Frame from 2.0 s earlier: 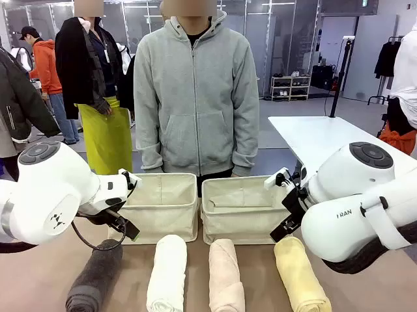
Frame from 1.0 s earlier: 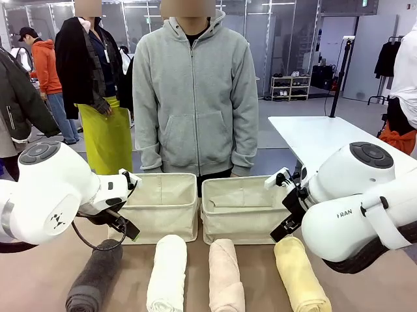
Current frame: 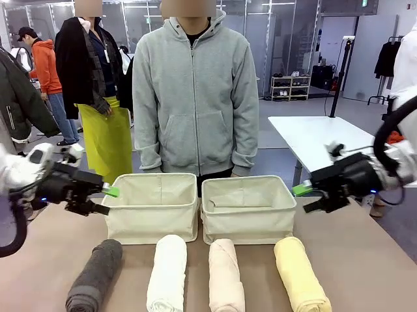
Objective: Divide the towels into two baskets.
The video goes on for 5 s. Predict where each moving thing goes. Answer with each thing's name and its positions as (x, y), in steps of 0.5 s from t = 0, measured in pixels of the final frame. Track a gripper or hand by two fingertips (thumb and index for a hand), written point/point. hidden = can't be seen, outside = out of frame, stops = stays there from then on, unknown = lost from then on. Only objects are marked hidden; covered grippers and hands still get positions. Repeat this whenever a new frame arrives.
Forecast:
robot's left gripper: (123, 196)/(113, 210) (47, 188)/(49, 210) outside outside outside outside (15, 204)/(4, 223) (62, 228)/(40, 237) (89, 254)/(65, 257) (104, 261)/(77, 266) (110, 268)/(82, 272)
robot's right gripper: (302, 211)/(291, 194) (380, 219)/(380, 191) outside stops

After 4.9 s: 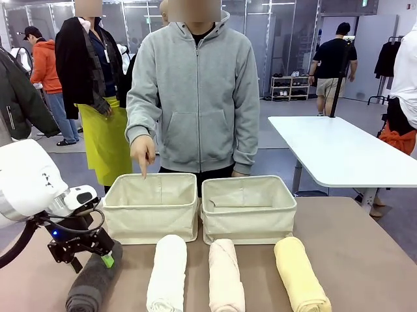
dark gray rolled towel: (95, 276) (95, 276) (95, 274) (83, 250) (74, 247) (73, 248) (112, 215) (137, 191) (151, 182) (155, 190) (160, 199)
hand on the left: (151, 162)/(144, 179) (153, 163)/(146, 180) (154, 164)/(147, 181) (155, 164)/(147, 181) (156, 164)/(148, 182) (156, 164)/(148, 182) (156, 164)/(149, 181) (157, 165)/(150, 181) (166, 169)/(159, 183) outside outside
robot's left gripper: (109, 265)/(81, 270) (111, 278)/(90, 281) (108, 278)/(93, 279) (97, 250)/(85, 248) (76, 261)/(78, 250) (77, 262)/(81, 250) (110, 226)/(114, 216) (142, 186)/(146, 178) (150, 187)/(154, 181) (153, 199)/(158, 189) (153, 200)/(159, 187)

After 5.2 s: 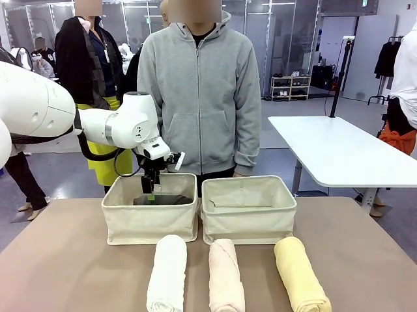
hand on the left: outside outside outside outside outside outside outside (166, 174)/(159, 183) (165, 168)/(155, 180) (164, 164)/(153, 178) (162, 163)/(151, 178)
robot's left gripper: (152, 198)/(158, 183) (154, 200)/(160, 185) (154, 200)/(160, 185) (151, 183)/(152, 173) (120, 198)/(119, 198) (47, 229)/(54, 239) outside/(4, 264) outside outside outside (13, 235)/(12, 256)

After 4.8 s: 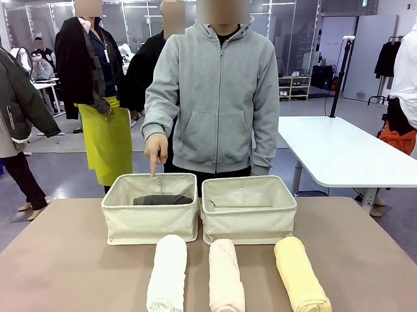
white rolled towel: (167, 275) (167, 275) (167, 275) (168, 275) (169, 276) (171, 276) (169, 265) (161, 252) (133, 240) (106, 228) (113, 200)
hand on the left: (164, 162)/(152, 177) (159, 163)/(149, 179) (155, 164)/(146, 180) stops
robot's left gripper: outside (73, 215)/(60, 238) (141, 225)/(115, 241) (173, 258)/(145, 271) (180, 270)/(151, 283) (184, 279)/(163, 289) (179, 281)/(172, 284) (168, 246)/(157, 249) (105, 243)/(99, 238) (101, 232)/(97, 224) (105, 207)/(103, 198)

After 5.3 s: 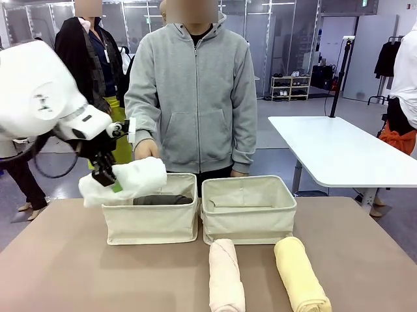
white rolled towel: (123, 181) (142, 183) (148, 197) (150, 203) hidden hidden hidden hidden hidden hidden hidden
hand on the left: (156, 166)/(149, 183) (157, 165)/(150, 182) (158, 164)/(152, 179) (160, 167)/(154, 179) (163, 175)/(156, 185) outside outside outside outside outside outside
hand on the right: (231, 182)/(236, 190) (231, 182)/(236, 190) outside outside outside outside outside outside outside outside (238, 172)/(245, 184)
robot's left gripper: (118, 189)/(119, 180) (139, 185)/(141, 178) (142, 204)/(145, 194) (141, 206)/(146, 191) (141, 203)/(145, 187) (142, 205)/(146, 189) (138, 193)/(140, 180) (93, 189)/(94, 188) (14, 208)/(20, 221) outside outside

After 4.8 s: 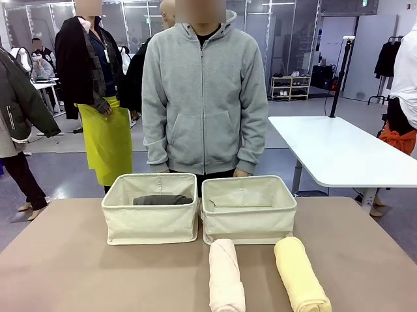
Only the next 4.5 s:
hand on the left: outside outside (184, 181)/(177, 189) (182, 179)/(176, 189) (174, 179)/(167, 188) (169, 179)/(163, 188) outside outside outside outside
hand on the right: (234, 181)/(238, 189) (245, 159)/(255, 176) (250, 160)/(261, 178) (246, 160)/(256, 179) (242, 162)/(253, 183) (236, 162)/(247, 182) stops
robot's right gripper: outside outside outside (404, 237)/(396, 208) (357, 240)/(336, 218) (331, 247)/(304, 232) (314, 264)/(285, 254) (304, 277)/(281, 272) (298, 276)/(286, 274) (297, 263)/(286, 263)

